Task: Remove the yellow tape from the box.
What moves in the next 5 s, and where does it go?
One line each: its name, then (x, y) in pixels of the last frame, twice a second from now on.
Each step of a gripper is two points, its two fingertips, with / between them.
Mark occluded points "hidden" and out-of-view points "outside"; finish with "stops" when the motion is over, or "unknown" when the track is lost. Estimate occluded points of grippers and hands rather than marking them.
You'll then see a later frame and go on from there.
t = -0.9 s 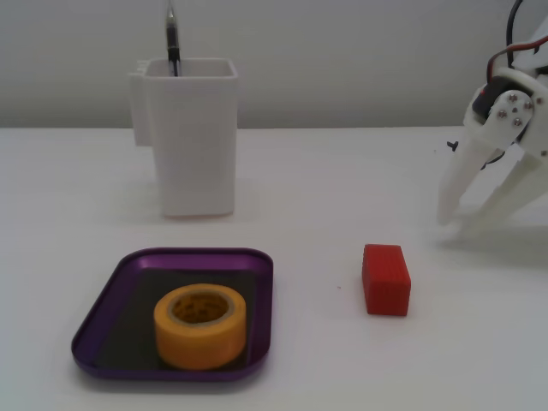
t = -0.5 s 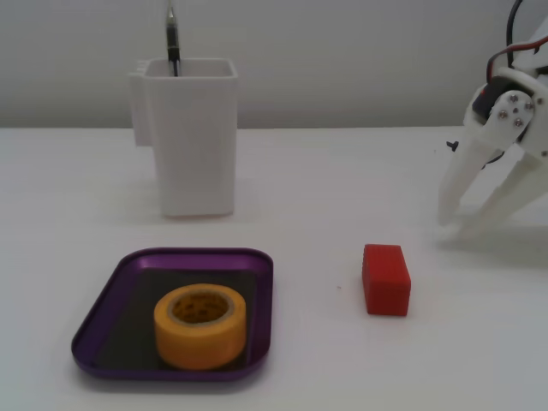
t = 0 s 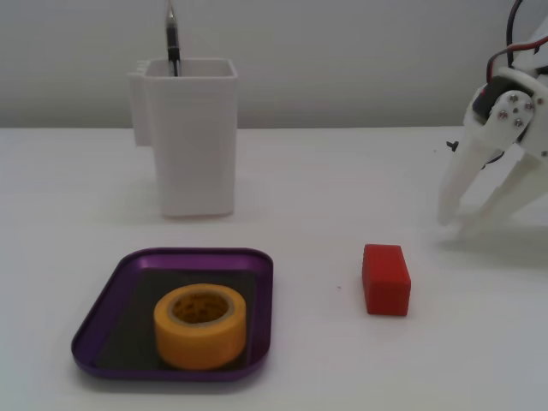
yellow tape roll: (200, 326) (200, 326) (200, 326) (200, 326) (200, 326) (201, 325) (202, 324) (202, 324) (202, 324) (210, 328) (190, 306)
white robot gripper: (444, 223)/(460, 236) (444, 223)/(460, 236) (409, 151)/(419, 165) (384, 121)/(399, 133) (286, 186)/(328, 184) (201, 257)/(259, 246) (180, 288)/(240, 273) (186, 292)/(247, 274) (187, 293)/(248, 275) (204, 322)/(261, 308) (203, 297)/(240, 300)

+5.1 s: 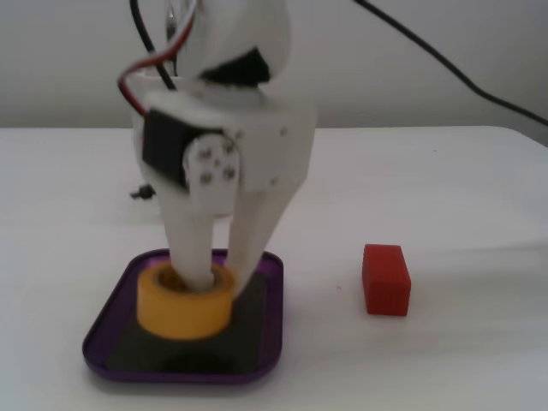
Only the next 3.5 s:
yellow tape roll: (185, 300) (252, 160) (316, 159) (366, 234) stops
white robot gripper: (201, 289)/(234, 295) (262, 149)/(294, 163) (327, 148)/(353, 157) (383, 198)/(404, 200) (393, 79)/(424, 102) (415, 61)/(450, 97) (424, 204)/(451, 225) (445, 224)/(456, 237)

